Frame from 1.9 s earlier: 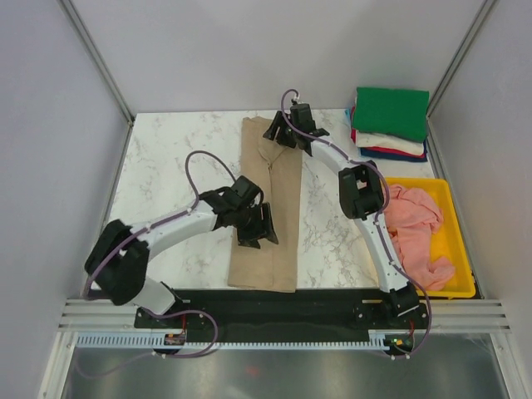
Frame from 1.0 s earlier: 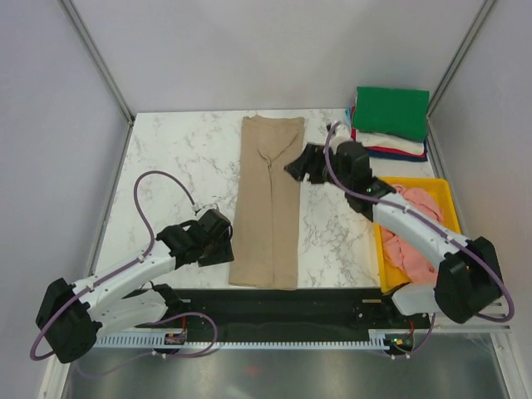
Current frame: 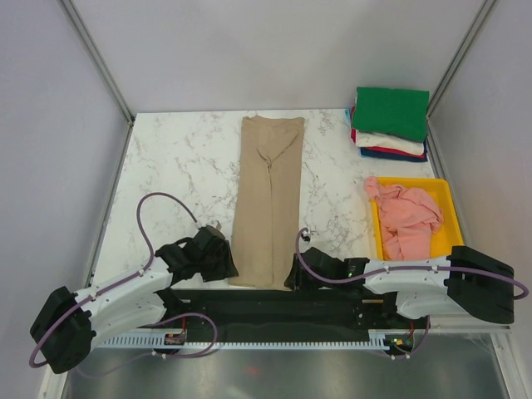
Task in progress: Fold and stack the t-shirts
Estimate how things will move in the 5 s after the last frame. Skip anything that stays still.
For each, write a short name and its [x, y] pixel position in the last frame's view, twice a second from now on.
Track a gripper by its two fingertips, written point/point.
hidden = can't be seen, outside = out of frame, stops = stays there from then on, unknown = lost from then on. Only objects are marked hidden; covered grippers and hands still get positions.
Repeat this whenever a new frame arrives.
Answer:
tan t-shirt: [268, 204] [268, 203] [269, 195] [269, 172] [269, 169] [270, 167] [270, 166] [270, 166] [270, 166] [271, 169] [269, 190]
robot's left gripper: [224, 276]/[237, 273] [234, 275]/[234, 275] [240, 249]/[240, 249] [232, 192]/[232, 192] [234, 173]/[234, 173] [242, 158]/[242, 158] [222, 137]/[243, 127] [223, 202]/[244, 193] [236, 214]/[251, 208] [245, 209]/[245, 209] [248, 237]/[248, 237]
robot's right gripper: [285, 284]/[292, 284] [292, 283]/[292, 283] [294, 256]/[294, 256] [290, 186]/[290, 186] [293, 176]/[293, 176] [296, 167]/[298, 168] [300, 129]/[316, 133] [293, 209]/[308, 211] [292, 210]/[299, 211] [295, 212]/[295, 212] [305, 232]/[305, 232]

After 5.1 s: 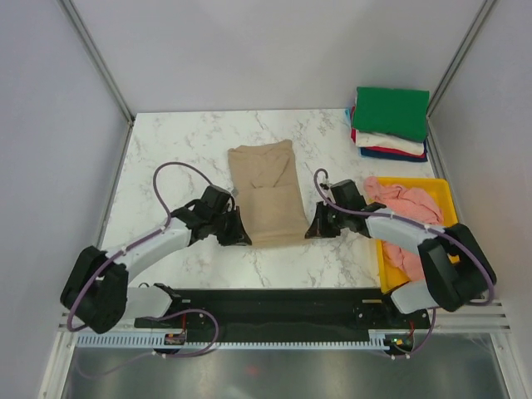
tan t-shirt: [269, 195] [270, 199] [275, 199] [273, 196] [271, 193] [267, 197] [264, 200] [263, 202] [261, 204] [261, 205] [275, 191]
robot's left gripper: [249, 242]/[249, 242] [248, 229]/[248, 229] [248, 206]/[248, 206] [240, 178]/[240, 178] [222, 181]/[239, 172] [236, 184]/[255, 182] [230, 183]/[249, 182] [227, 203]/[245, 203] [222, 216]/[239, 216] [222, 216]/[239, 216] [217, 191]/[239, 191]
robot's right gripper: [307, 236]/[307, 236] [310, 219]/[310, 219] [309, 195]/[309, 195] [295, 166]/[295, 166] [297, 169]/[317, 169] [290, 213]/[306, 214] [288, 227]/[308, 226] [287, 192]/[305, 197] [284, 180]/[299, 187] [283, 188]/[285, 189] [286, 173]/[286, 173]

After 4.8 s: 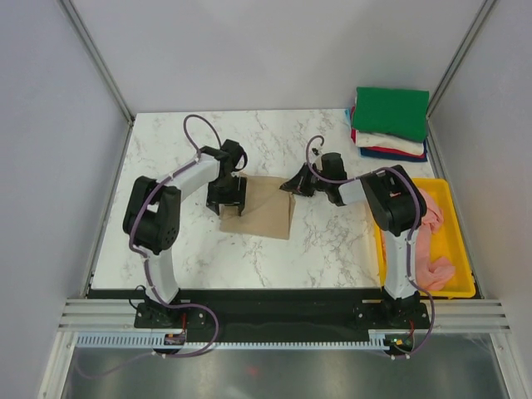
tan t-shirt: [259, 206] [300, 168] [340, 138] [363, 112] [375, 104] [386, 105] [394, 97] [393, 103] [391, 107] stops
robot's left gripper: [220, 213]/[240, 213] [200, 204]/[222, 204] [197, 224]/[217, 223] [192, 223]/[213, 221] [192, 224]/[213, 221] [193, 224]/[212, 221] [193, 224]/[213, 221] [192, 224]/[212, 221] [191, 223]/[210, 220] [190, 222]/[209, 219] [196, 221]/[215, 218]
robot's right gripper: [282, 189]/[282, 189] [308, 139]/[308, 139] [349, 108]/[349, 108] [383, 70]/[383, 70] [391, 71]/[391, 71] [406, 73]/[406, 73] [421, 67]/[421, 67] [422, 82]/[422, 82] [417, 94]/[429, 108] [443, 84]/[457, 101] [350, 153]/[368, 160]

